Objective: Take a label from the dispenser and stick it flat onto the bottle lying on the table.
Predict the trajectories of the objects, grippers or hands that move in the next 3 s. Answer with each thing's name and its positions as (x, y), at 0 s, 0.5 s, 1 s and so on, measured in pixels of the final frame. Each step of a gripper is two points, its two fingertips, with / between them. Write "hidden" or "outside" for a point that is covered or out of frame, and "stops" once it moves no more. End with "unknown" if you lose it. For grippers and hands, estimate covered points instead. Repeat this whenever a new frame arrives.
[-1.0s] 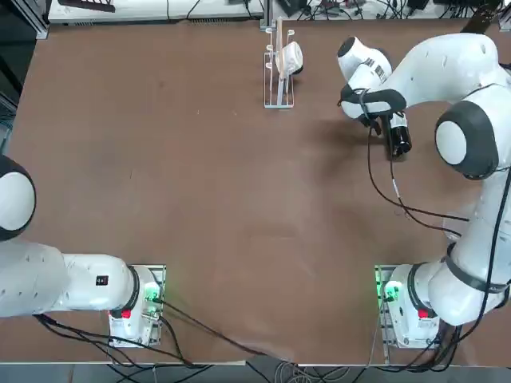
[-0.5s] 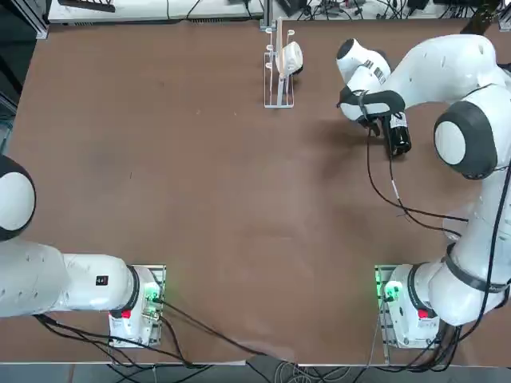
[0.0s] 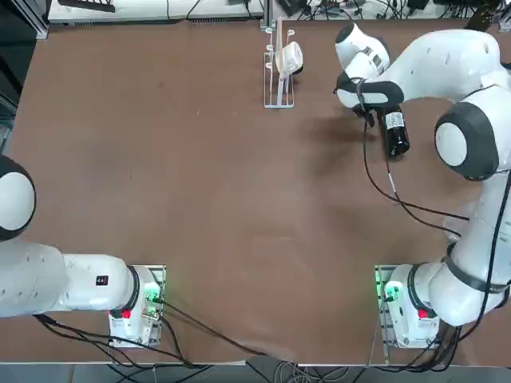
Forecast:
black two-finger gripper: (372, 127)/(382, 123) (372, 103)/(383, 99) (378, 77)/(394, 71) (392, 54)/(415, 48) (405, 43)/(433, 37) (420, 35)/(450, 30) (434, 26)/(466, 23)

